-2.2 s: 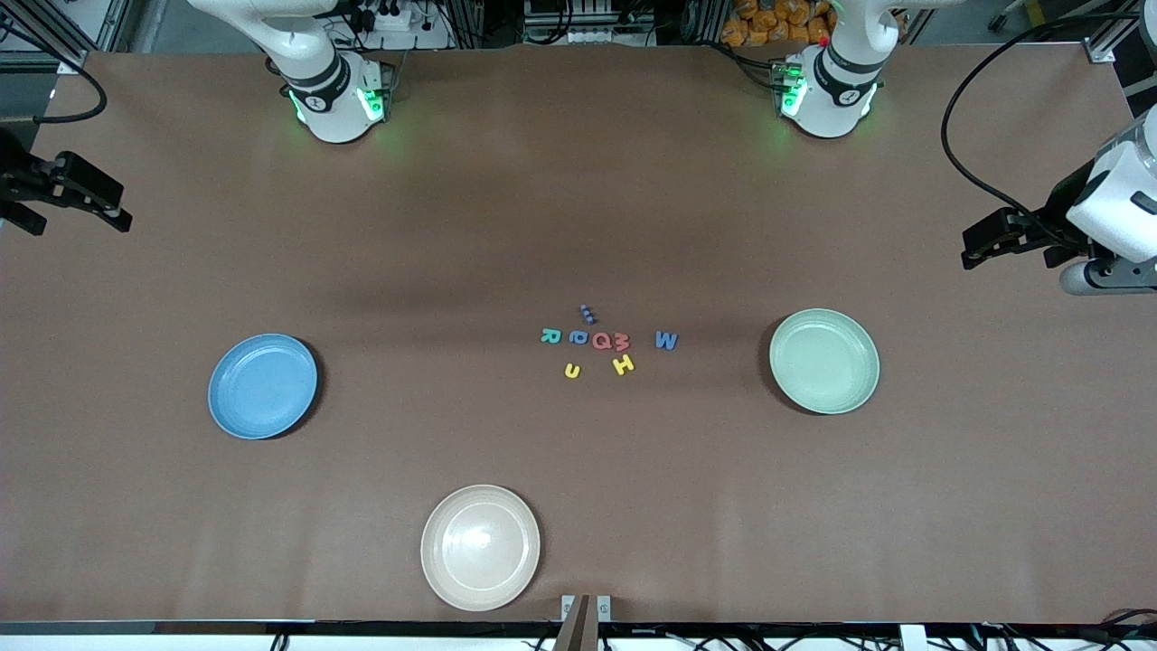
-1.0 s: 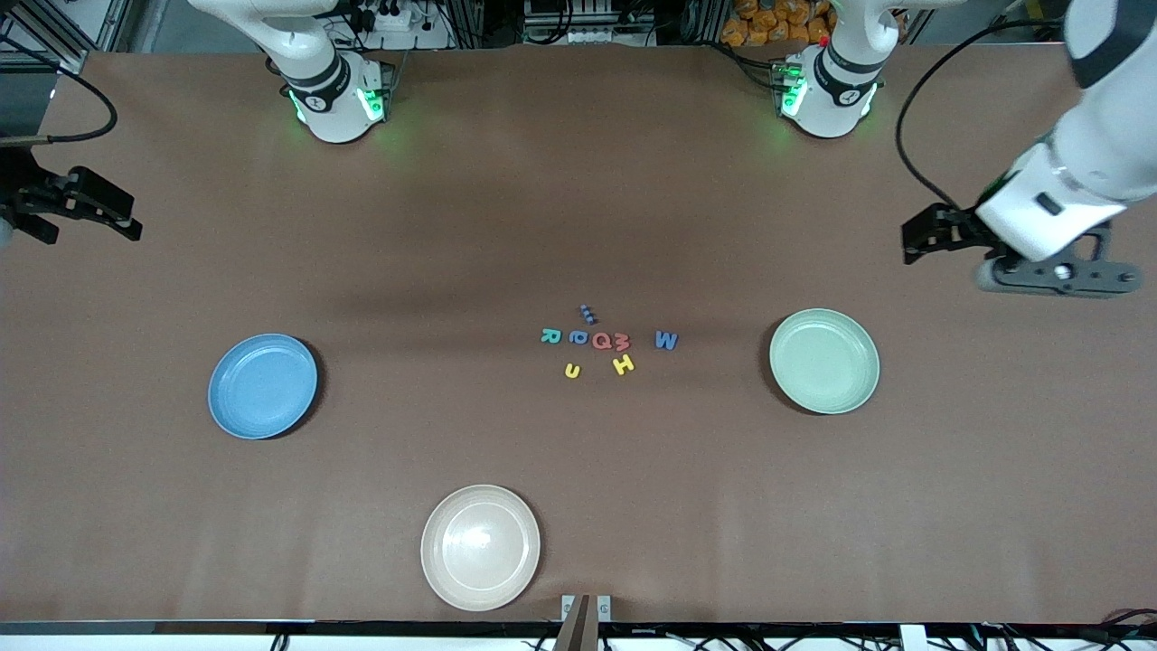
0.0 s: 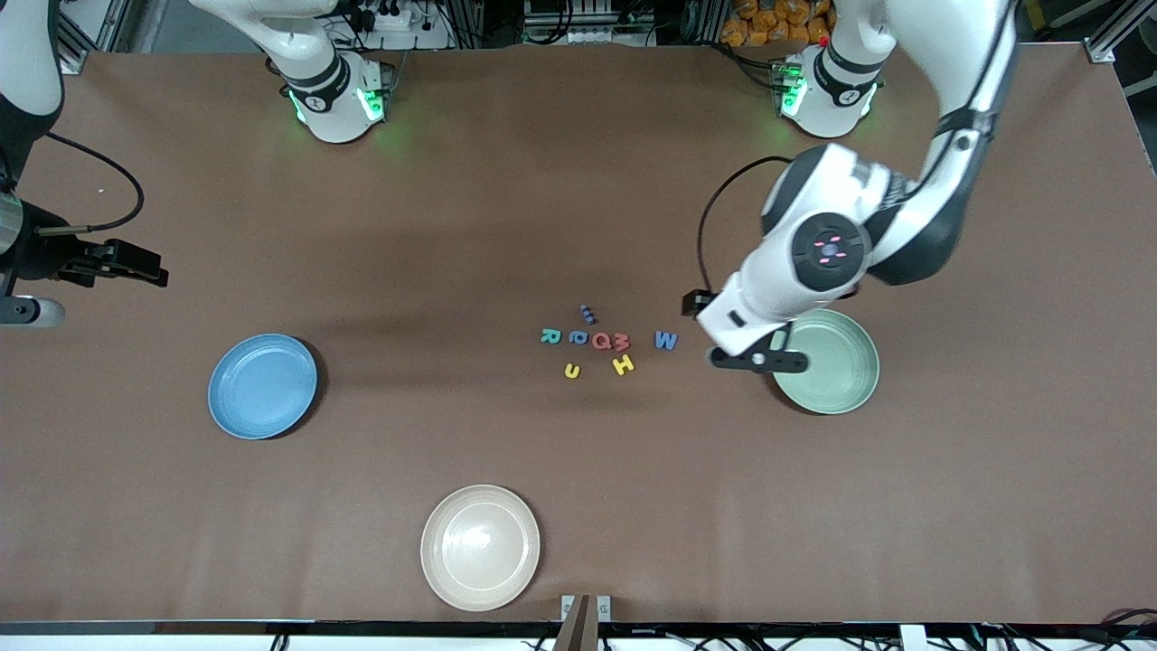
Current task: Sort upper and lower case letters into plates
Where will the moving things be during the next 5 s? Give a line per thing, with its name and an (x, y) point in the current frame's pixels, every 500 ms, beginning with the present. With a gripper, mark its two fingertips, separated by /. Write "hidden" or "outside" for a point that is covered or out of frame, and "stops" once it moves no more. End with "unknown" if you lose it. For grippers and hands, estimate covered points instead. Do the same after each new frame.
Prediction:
robot's left gripper: (694, 316)/(751, 320) (655, 324)/(701, 341) (638, 315)/(681, 336) (643, 329)/(686, 345) (641, 332)/(683, 347) (651, 339)/(677, 349) (653, 340)/(672, 347) (661, 343)/(680, 349) (703, 354)/(723, 360) (792, 363)/(812, 373) (787, 353)/(825, 371)
robot's right gripper: (100, 281)/(166, 281) (117, 290)/(182, 288) (149, 309)/(212, 305) (161, 314)/(223, 309) (162, 316)/(224, 311) (195, 313)/(256, 305) (273, 332)/(331, 328) (342, 350)/(398, 351) (418, 354)/(471, 358) (493, 357)/(542, 364) (511, 376)/(558, 387)

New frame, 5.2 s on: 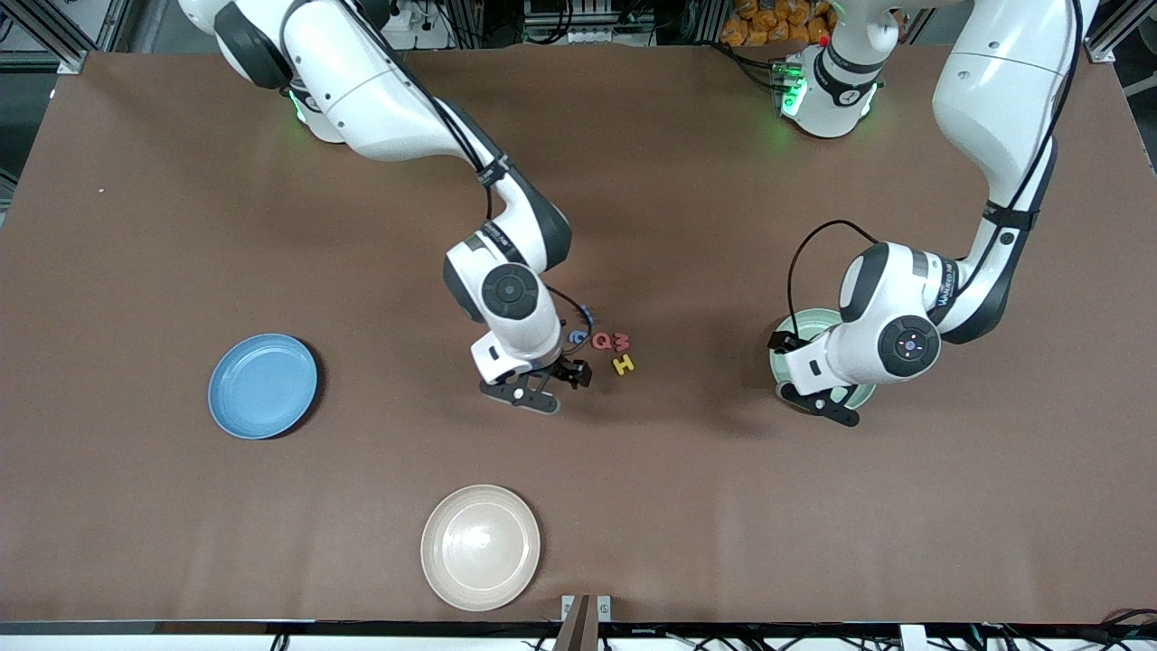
yellow letter u: hidden hidden (571, 371) (570, 372) (547, 391) (472, 412) hidden hidden hidden (260, 382) (260, 382)
robot's left gripper: (779, 351)/(824, 370) (720, 343)/(769, 348) (722, 349)/(771, 352) (722, 349)/(771, 352) (709, 349)/(759, 349) (628, 321)/(678, 313) (604, 318)/(651, 306) (590, 322)/(638, 311) (597, 335)/(646, 329) (597, 343)/(644, 355) (610, 351)/(645, 383)
robot's right gripper: (527, 370)/(573, 383) (546, 358)/(589, 372) (546, 359)/(589, 374) (563, 368)/(580, 374) (543, 389)/(556, 394) (453, 406)/(466, 410) (333, 385)/(347, 387) (256, 376)/(271, 377) (235, 376)/(273, 378) (230, 375)/(282, 378) (231, 375)/(284, 378)

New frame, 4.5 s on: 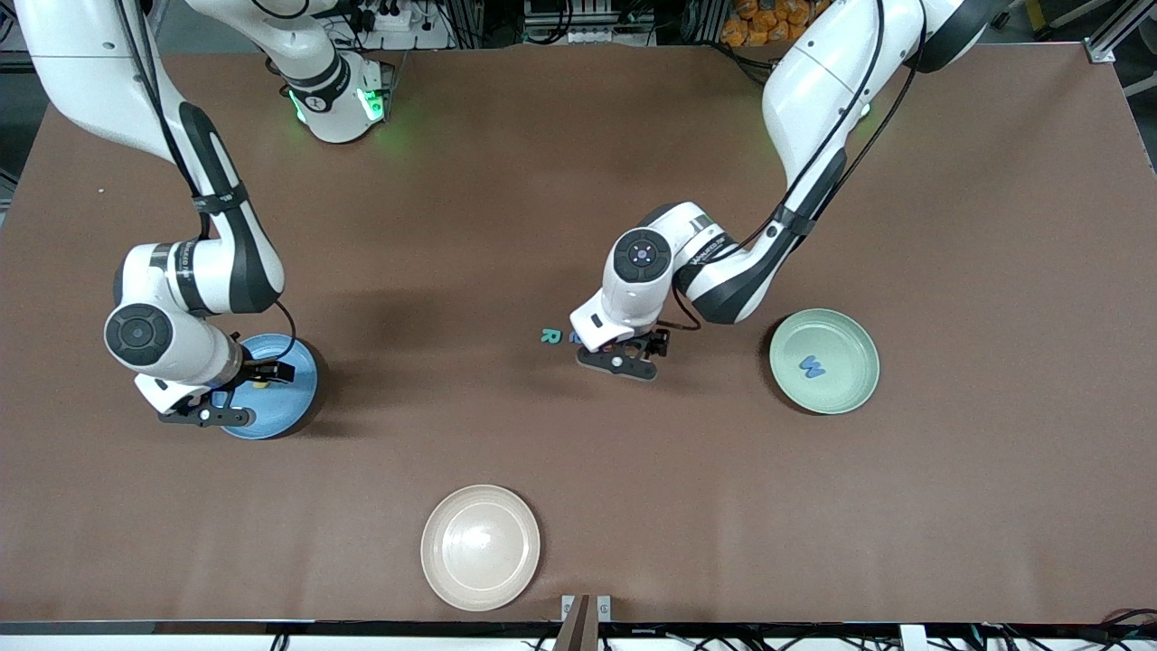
yellow letter H: hidden hidden (622, 363) (622, 363) (622, 363) (621, 363) (620, 363) (628, 367) (638, 371) (656, 376) hidden
robot's left gripper: (596, 342)/(643, 354) (610, 351)/(645, 383) (612, 358)/(645, 390) (610, 356)/(642, 388) (613, 362)/(637, 384) (614, 358)/(636, 375) (616, 357)/(632, 370) (625, 358)/(642, 370) (634, 359)/(651, 371) (676, 366)/(694, 378) (762, 363)/(781, 377)
robot's right gripper: (230, 375)/(282, 378) (231, 375)/(283, 378) (233, 375)/(286, 378) (235, 375)/(287, 378) (234, 373)/(287, 375) (234, 371)/(287, 374) (237, 375)/(289, 378) (248, 374)/(300, 379) (267, 376)/(321, 379) (368, 370)/(421, 368) (511, 337)/(560, 333)

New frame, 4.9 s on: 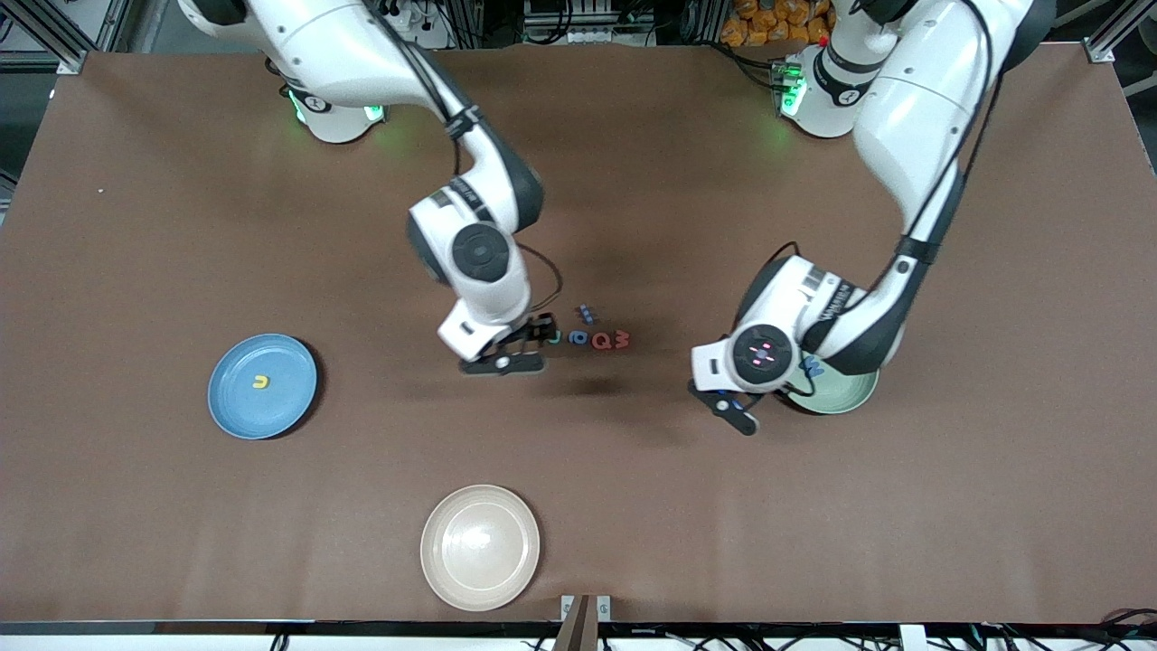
robot's left gripper: (740, 363)/(758, 376) (808, 351)/(827, 364) (828, 337)/(851, 350) (803, 332)/(841, 355) (760, 338)/(804, 355) (735, 336)/(782, 349) stops
robot's right gripper: (485, 345)/(535, 342) (555, 305)/(601, 296) (570, 307)/(615, 297) (577, 312)/(625, 318) (587, 308)/(623, 336) (583, 298)/(606, 336) (598, 308)/(616, 348) (608, 312)/(623, 352) stops

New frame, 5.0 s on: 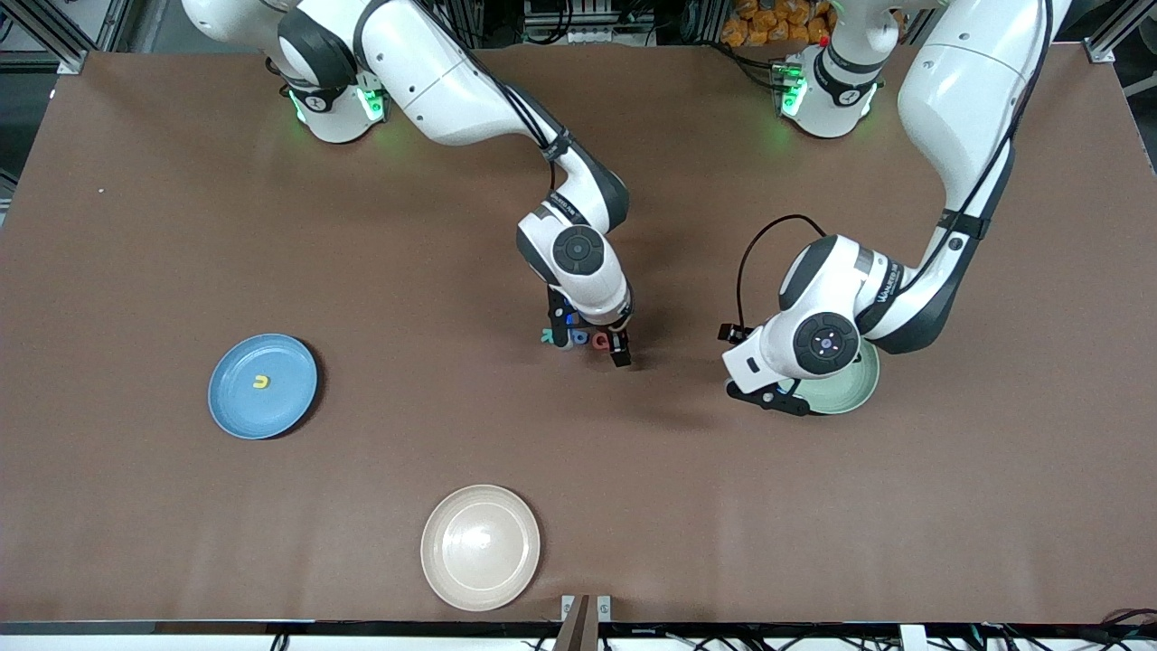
robot's left gripper: (733, 339)/(783, 352) (733, 339)/(783, 351) (733, 338)/(782, 351) (729, 337)/(779, 350) (729, 337)/(779, 350) (730, 337)/(779, 350) (730, 337)/(779, 350) (730, 337)/(779, 350) (730, 337)/(779, 350) (705, 339)/(754, 355) (626, 341)/(668, 368)
robot's right gripper: (617, 313)/(624, 355) (618, 311)/(625, 353) (621, 315)/(628, 357) (621, 319)/(628, 360) (621, 319)/(627, 360) (621, 320)/(626, 362) (620, 324)/(624, 363) (626, 336)/(627, 354) (624, 342)/(627, 360) (565, 385)/(571, 403) (435, 420)/(447, 436)

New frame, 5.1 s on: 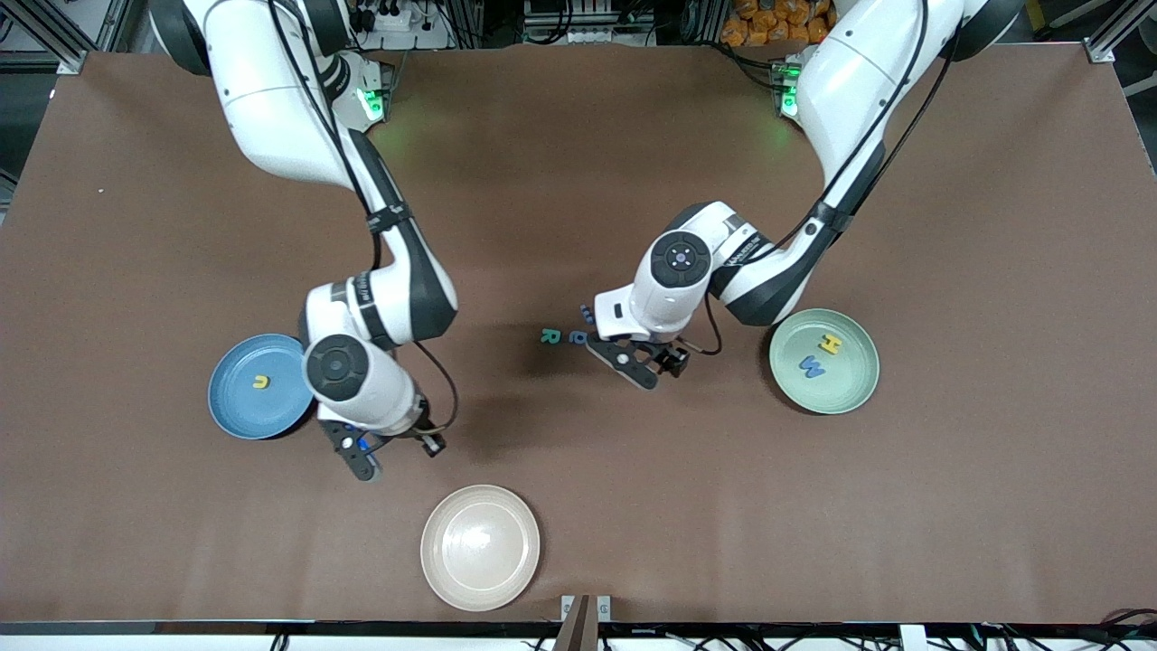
robot's left gripper: (617, 339)/(657, 369) (595, 321)/(619, 360) (594, 316)/(604, 358) (595, 323)/(599, 365) (596, 324)/(600, 364) (598, 334)/(601, 362) (598, 342)/(600, 360) (609, 345)/(612, 362) (635, 351)/(639, 368) (680, 356)/(686, 373) (788, 365)/(798, 381)
robot's right gripper: (418, 421)/(431, 437) (301, 386)/(319, 396) (249, 379)/(268, 387) (234, 372)/(277, 390) (231, 371)/(279, 391) (231, 371)/(279, 390) (231, 370)/(279, 390) (239, 371)/(287, 389) (303, 372)/(353, 384) (407, 362)/(459, 361) (503, 341)/(551, 338)

